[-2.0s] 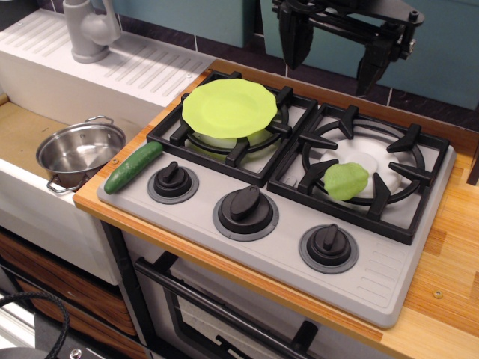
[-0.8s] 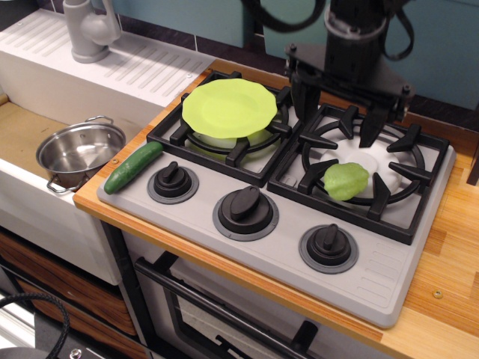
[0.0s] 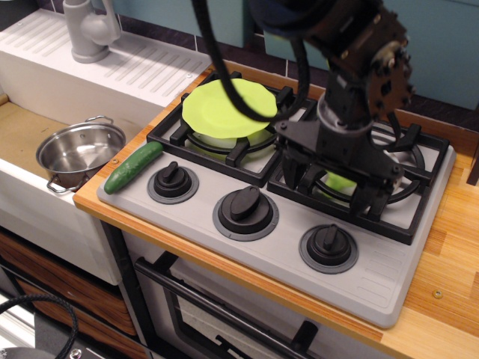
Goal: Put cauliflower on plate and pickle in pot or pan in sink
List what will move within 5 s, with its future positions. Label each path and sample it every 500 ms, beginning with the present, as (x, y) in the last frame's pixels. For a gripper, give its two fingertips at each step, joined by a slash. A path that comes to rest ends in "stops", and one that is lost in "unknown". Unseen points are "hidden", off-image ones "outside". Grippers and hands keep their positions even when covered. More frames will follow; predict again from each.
light green toy cauliflower: (345, 179) (350, 182) (350, 180) (348, 178) (344, 174) (332, 163) (306, 129) (269, 103) (227, 85) (216, 90) (202, 106)
black robot gripper: (291, 188)/(355, 214) (309, 188)/(369, 214) (311, 177)/(372, 203) (322, 165)/(371, 188) (327, 162)/(368, 183) (314, 150)/(357, 173) (291, 115)/(331, 136) (258, 89)/(291, 108) (219, 73)/(243, 92) (209, 75)/(234, 95) (205, 81)/(234, 104)

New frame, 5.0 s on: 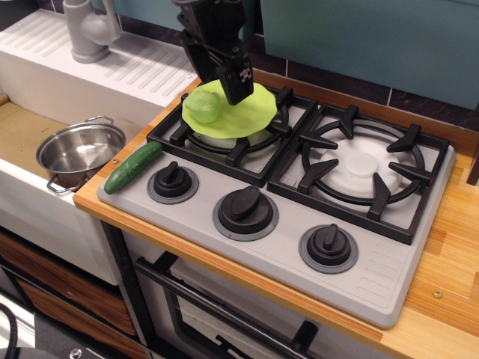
black robot gripper: (205, 81)/(234, 104) (199, 64)/(228, 87) (178, 45)/(205, 69) (170, 48)/(197, 72) (117, 58)/(144, 86) (91, 92)/(124, 124) (77, 125)/(115, 159) (91, 133)/(130, 164) (114, 141)/(150, 171) (120, 145)/(154, 173) (120, 140)/(150, 164)

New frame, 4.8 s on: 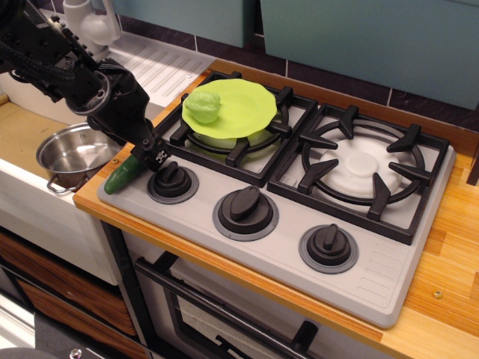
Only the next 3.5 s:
dark green pickle: (133, 167) (117, 151) (101, 134) (73, 119) (65, 134) (72, 149) (76, 152) (76, 152)
black robot gripper: (123, 146)/(155, 171) (115, 132)/(142, 154) (108, 119)/(129, 136) (82, 106)/(100, 121) (71, 123)/(89, 137) (68, 137)/(88, 152) (59, 110)/(81, 129) (52, 63)/(75, 83)

